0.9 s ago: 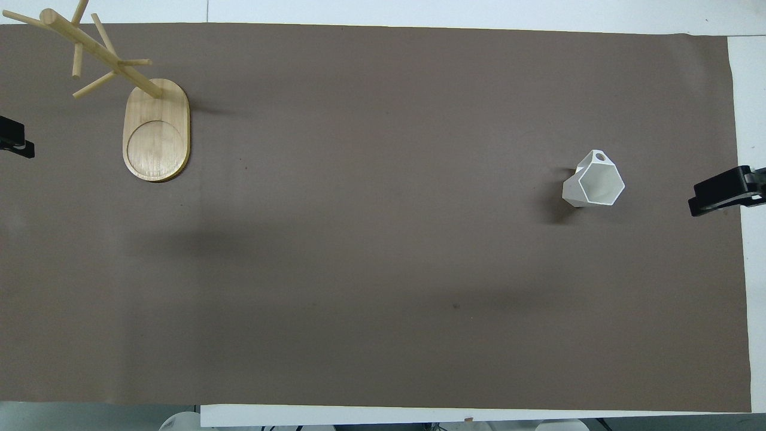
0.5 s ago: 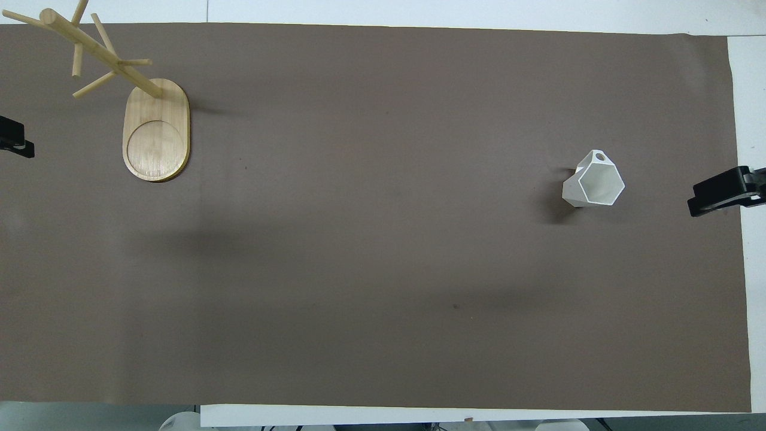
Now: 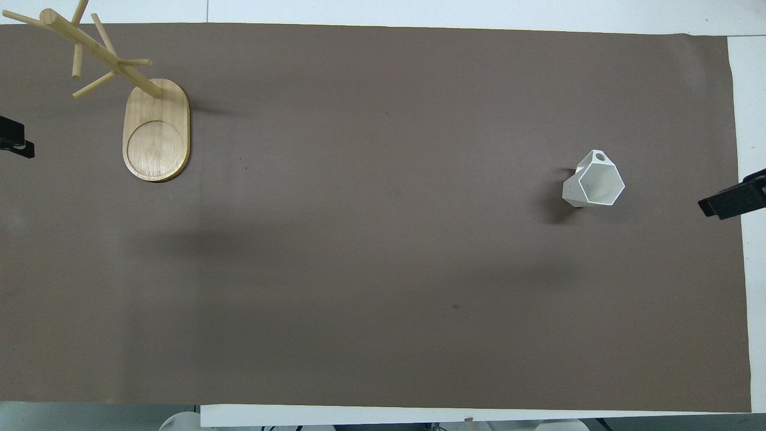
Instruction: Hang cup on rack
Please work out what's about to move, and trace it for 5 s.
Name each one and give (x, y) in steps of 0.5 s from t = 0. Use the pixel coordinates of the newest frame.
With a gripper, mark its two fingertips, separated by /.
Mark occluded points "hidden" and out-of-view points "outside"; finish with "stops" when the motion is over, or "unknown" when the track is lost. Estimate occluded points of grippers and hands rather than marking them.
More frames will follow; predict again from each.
white hexagonal cup: (594, 181) (594, 181) (594, 181) (594, 181) (594, 181) (593, 182) (586, 188) (548, 166) (433, 144) (360, 142) (350, 144)
robot's left gripper: (21, 151)/outside (21, 151)/outside (21, 151)/outside (21, 151)/outside (21, 151)/outside (21, 151)/outside (21, 151)/outside (33, 142)/outside (128, 124)/(63, 134) (313, 157)/(256, 179) (347, 155)/(303, 177)
robot's right gripper: outside/(706, 207) (742, 154)/(729, 196) (669, 170)/(673, 210) (616, 172)/(621, 214) (597, 170)/(602, 212) (586, 171)/(591, 213) (571, 178)/(576, 213) (534, 157)/(541, 195) (416, 132)/(421, 173) (354, 133)/(354, 174) (342, 131)/(340, 174)

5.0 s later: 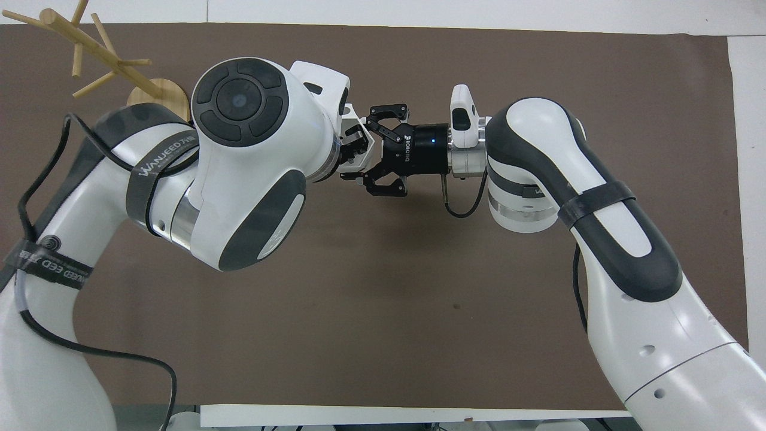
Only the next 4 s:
white hexagonal cup: (349, 144) (349, 140) (329, 120) (249, 57) (177, 70) (165, 75) (159, 80) (152, 68) (148, 85)
robot's left gripper: (346, 156)/(305, 176) (326, 157)/(324, 159) (313, 137)/(310, 139) (222, 74)/(221, 77) (162, 93)/(161, 95) (152, 97)/(151, 99) (148, 103)/(147, 105) (147, 112)/(137, 141) (139, 168)/(110, 214)
robot's right gripper: (342, 131)/(340, 174) (344, 129)/(341, 171) (386, 110)/(383, 163) (555, 129)/(559, 178) (659, 128)/(652, 181) (726, 133)/(693, 184) outside/(709, 220) outside/(709, 221) outside/(716, 221)

